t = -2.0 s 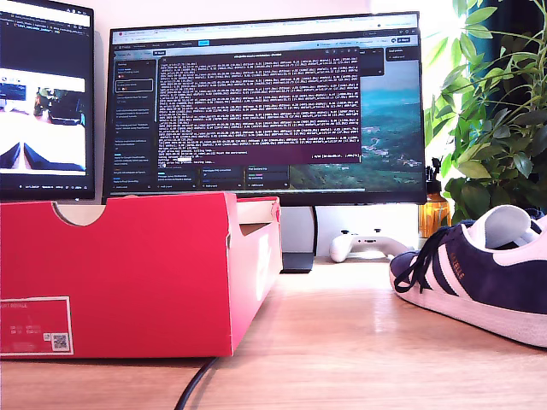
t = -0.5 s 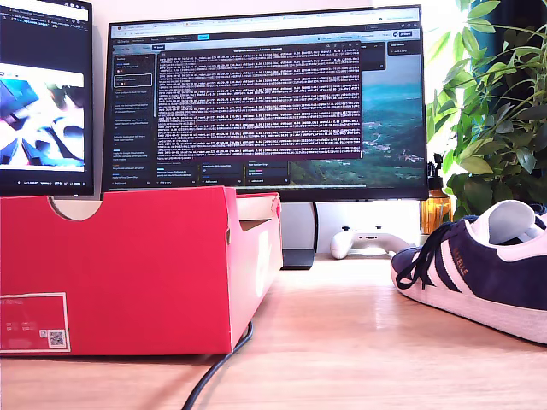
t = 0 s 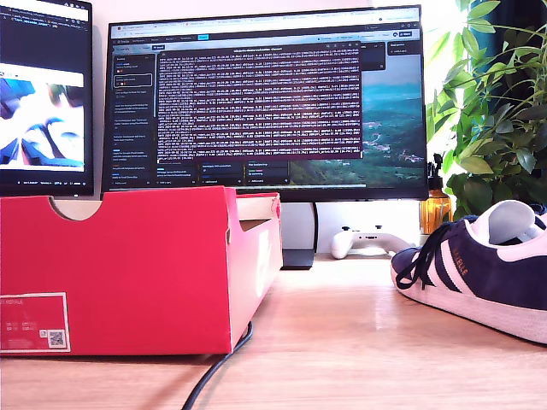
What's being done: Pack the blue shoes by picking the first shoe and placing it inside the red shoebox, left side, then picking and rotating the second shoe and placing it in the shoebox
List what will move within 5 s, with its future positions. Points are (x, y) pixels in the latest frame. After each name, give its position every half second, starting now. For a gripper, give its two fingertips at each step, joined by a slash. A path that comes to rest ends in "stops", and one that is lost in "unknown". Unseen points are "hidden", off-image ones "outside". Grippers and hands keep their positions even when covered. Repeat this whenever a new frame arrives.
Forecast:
blue sneaker with white stripes: (485, 273) (485, 273) (485, 273) (485, 273) (464, 259) (355, 184) (246, 110) (185, 141) (159, 188) (138, 232) (125, 242)
right gripper: outside outside (489, 261)/(530, 244) (479, 275)/(520, 254) (443, 276)/(482, 250) (331, 173)/(370, 156) (219, 70)/(257, 63) (156, 109)/(192, 109) (126, 160)/(158, 160) (103, 205)/(130, 203) (72, 188)/(109, 204)

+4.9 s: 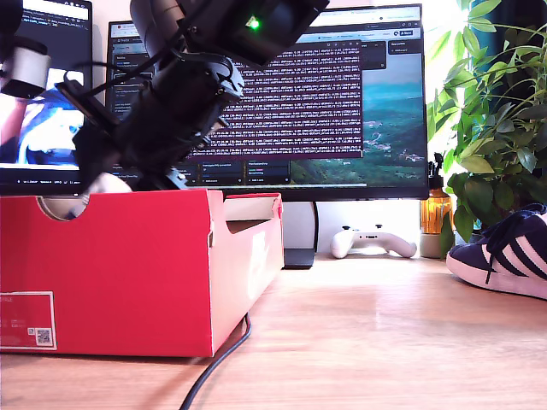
blue sneaker with white stripes: (124, 239) (128, 252) stops
blue sneaker with white stripes: (520, 255) (520, 255) (520, 255) (520, 255) (520, 255) (520, 255) (520, 255) (520, 255) (520, 255) (520, 255) (506, 259)
right gripper: (81, 193)/(121, 205) (33, 169)/(60, 198) (131, 142)/(154, 168) (245, 149)/(274, 162) (355, 167)/(399, 168) (417, 130)/(479, 134) outside outside outside outside outside

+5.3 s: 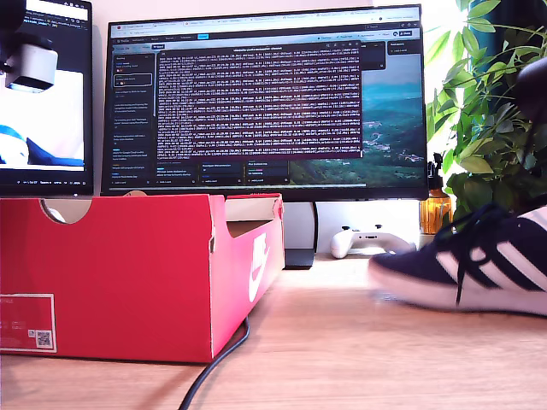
blue sneaker with white stripes: (485, 265) (443, 190) (364, 101) (240, 73) (202, 88) (195, 176) (189, 197) (195, 247) (196, 252) (197, 256) (197, 256)
right gripper: outside outside (426, 107)/(440, 114) (294, 73)/(309, 80) (248, 88)/(262, 94) (241, 179)/(255, 184) (227, 196)/(241, 200) (226, 239)/(241, 243) (224, 202)/(237, 204) (236, 124)/(242, 124) (266, 94)/(272, 94)

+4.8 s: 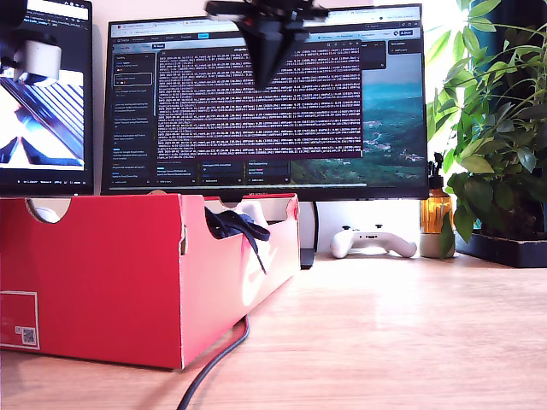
right gripper: (257, 90)/(263, 90) (280, 101)/(286, 101) (334, 56)/(340, 56) (391, 2)/(397, 2) outside outside outside outside outside outside outside

